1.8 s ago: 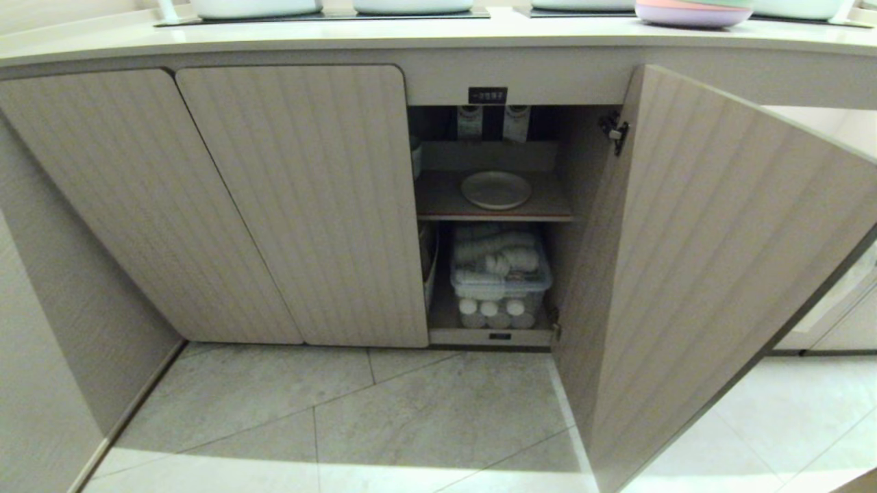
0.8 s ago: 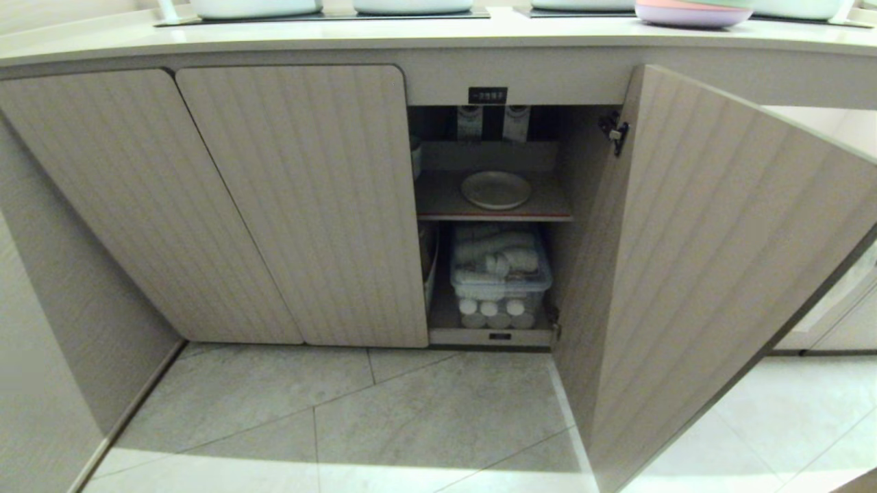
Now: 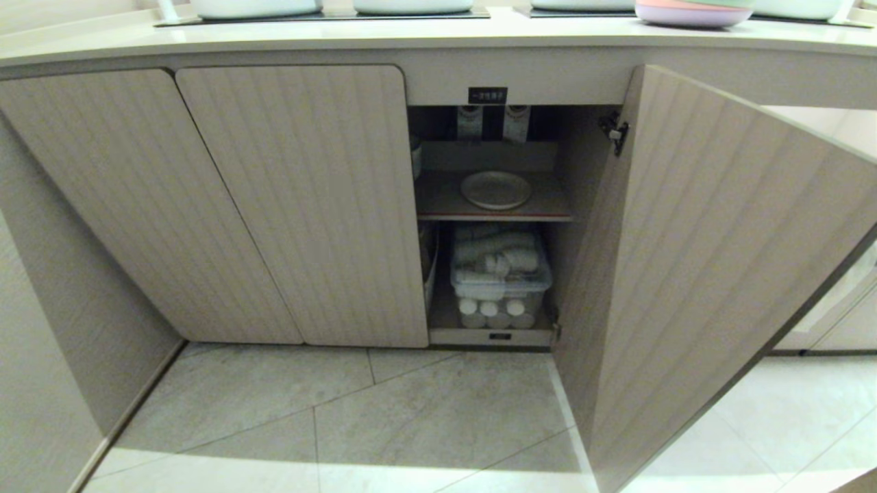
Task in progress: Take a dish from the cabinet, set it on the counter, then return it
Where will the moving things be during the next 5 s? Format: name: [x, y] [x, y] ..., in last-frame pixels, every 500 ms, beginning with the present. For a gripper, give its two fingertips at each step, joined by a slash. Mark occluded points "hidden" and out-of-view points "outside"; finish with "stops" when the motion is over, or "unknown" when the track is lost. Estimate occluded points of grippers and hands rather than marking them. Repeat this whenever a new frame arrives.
grey round plate: [496, 190] [496, 190] [492, 189] [510, 189] [526, 189] [532, 189] stops

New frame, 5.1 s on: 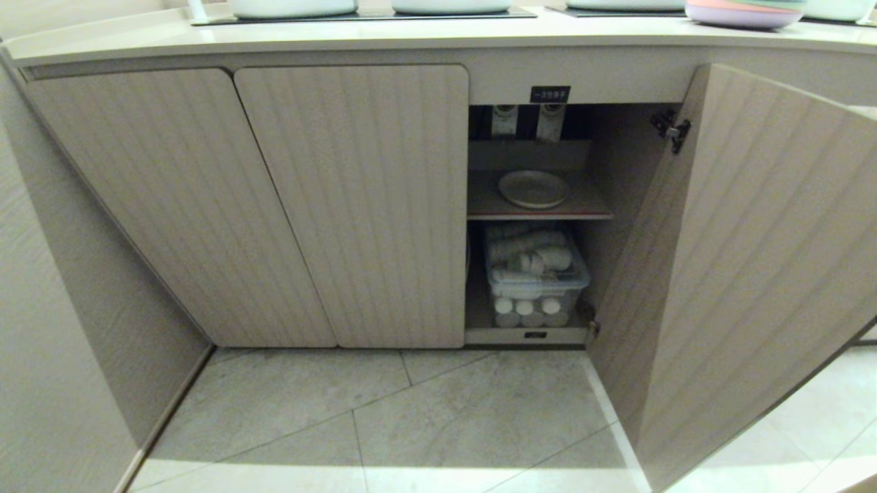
grey round plate: [533, 189] [533, 189] [533, 189] [538, 199] [546, 219] [557, 245] [568, 269] [570, 273] [588, 271] [603, 270] [606, 271]

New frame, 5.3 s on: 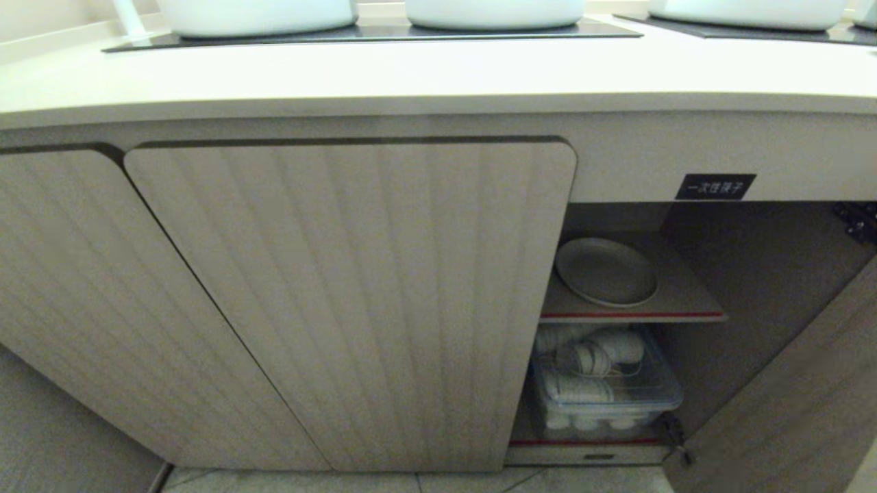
robot's right gripper: outside outside outside outside [775, 396]/[863, 394] [681, 350]/[751, 351] [647, 324]/[709, 337] [650, 308]/[714, 323] [648, 306]/[713, 323] [648, 297]/[711, 314] [643, 288]/[705, 304]

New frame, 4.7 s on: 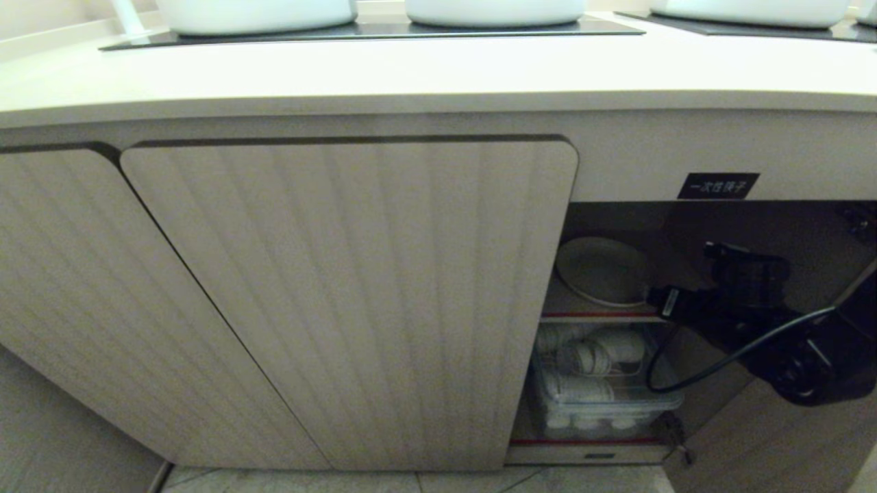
robot's right gripper: [645, 291]/[707, 308] [642, 284]/[704, 299] [640, 282]/[702, 296] [642, 279]/[704, 292] [651, 278]/[714, 291] [651, 276]/[713, 289] [646, 274]/[707, 286] [640, 270]/[700, 282] stops

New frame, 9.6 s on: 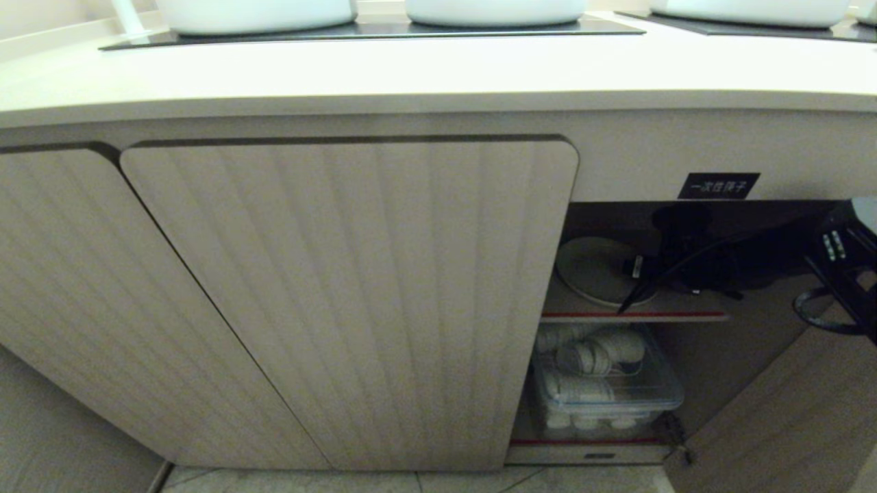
robot's right gripper: [624, 272]/[680, 283] [624, 270]/[680, 281] [625, 274]/[681, 288] [624, 276]/[680, 290] [624, 275]/[679, 289] [632, 278]/[669, 288] [648, 280]/[652, 281] stops

